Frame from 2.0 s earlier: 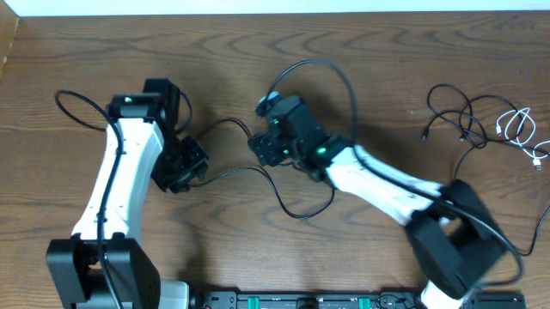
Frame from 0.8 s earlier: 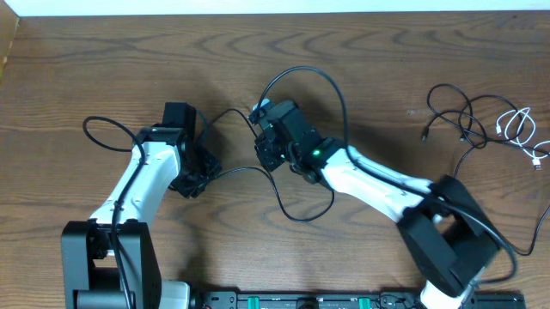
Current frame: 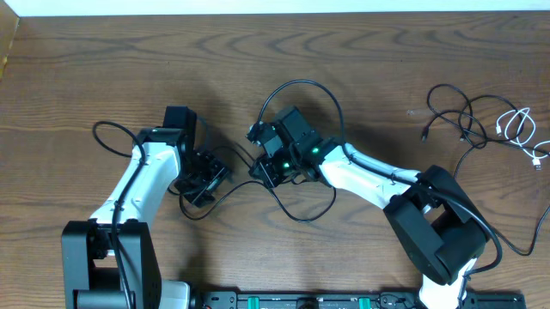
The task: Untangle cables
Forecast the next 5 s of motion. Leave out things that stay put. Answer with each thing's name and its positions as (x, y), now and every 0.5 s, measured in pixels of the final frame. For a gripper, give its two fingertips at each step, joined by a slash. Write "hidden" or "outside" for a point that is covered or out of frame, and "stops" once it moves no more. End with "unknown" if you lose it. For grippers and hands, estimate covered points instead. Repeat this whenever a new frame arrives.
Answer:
black USB cable: (260, 183) (265, 183) (265, 183) (265, 183) (265, 183) (265, 183) (265, 183) (265, 183) (309, 166) (353, 149) (391, 136)
left gripper: (231, 177)/(212, 200) (252, 180)/(234, 204) (250, 184)/(234, 210) (242, 190)/(225, 215) (241, 191)/(227, 218) (235, 180)/(225, 209) (229, 178)/(218, 205) (229, 178)/(218, 205) (234, 164)/(233, 188) (238, 151)/(248, 171) (237, 142)/(253, 162)
right gripper: (264, 184)/(252, 170) (266, 180)/(254, 169) (266, 180)/(254, 169) (266, 180)/(254, 169) (265, 180)/(253, 170) (260, 181)/(251, 173) (253, 187)/(248, 182) (253, 199)/(249, 193) (298, 172)/(296, 159) (344, 146)/(343, 125) (384, 128)/(385, 102)

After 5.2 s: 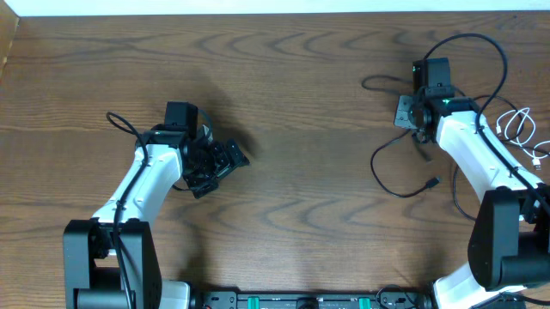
right gripper: (396, 126)/(400, 99) (386, 130)/(389, 102) (386, 130)/(389, 102) (386, 130)/(389, 102) (386, 130)/(389, 102) (383, 126)/(387, 96) (380, 121)/(385, 89) (388, 124)/(394, 87) (403, 132)/(410, 89) (423, 164)/(457, 140) (445, 202)/(512, 204)

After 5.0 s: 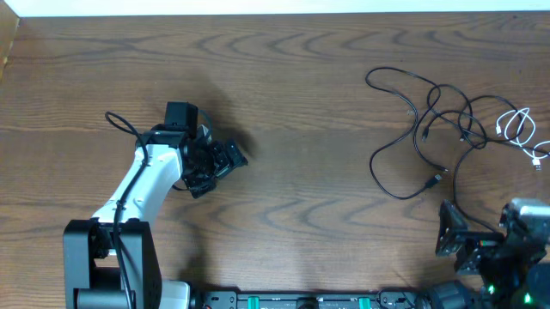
right gripper: (445, 202)/(512, 204) (438, 188)/(506, 184) (426, 175)/(493, 165) (396, 173)/(457, 160) (382, 181)/(435, 168) stops

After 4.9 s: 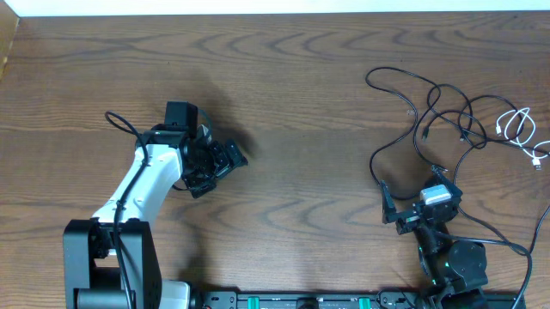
left gripper: (232, 141)/(247, 162) (232, 141)/(247, 162) (231, 138)/(246, 160) (221, 129)/(241, 144) (214, 133)/(237, 142) (212, 145)/(236, 152) (217, 160)/(239, 170) (216, 188)/(239, 183) (196, 161)/(231, 170) stops

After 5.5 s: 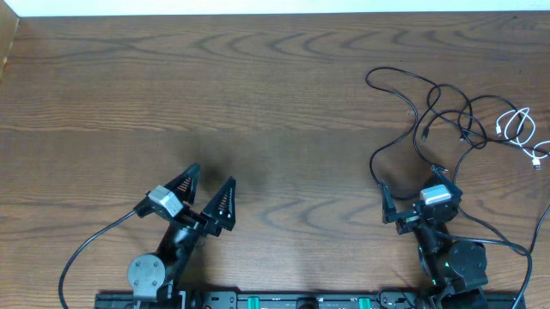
left gripper: (198, 164)/(233, 178) (203, 174)/(236, 181) (197, 175)/(231, 179) (186, 176)/(221, 175) (175, 176)/(212, 171) (171, 176)/(208, 169) (171, 176)/(208, 169) (171, 176)/(208, 169) (171, 176)/(208, 169) (170, 176)/(208, 169) (163, 174)/(208, 171)

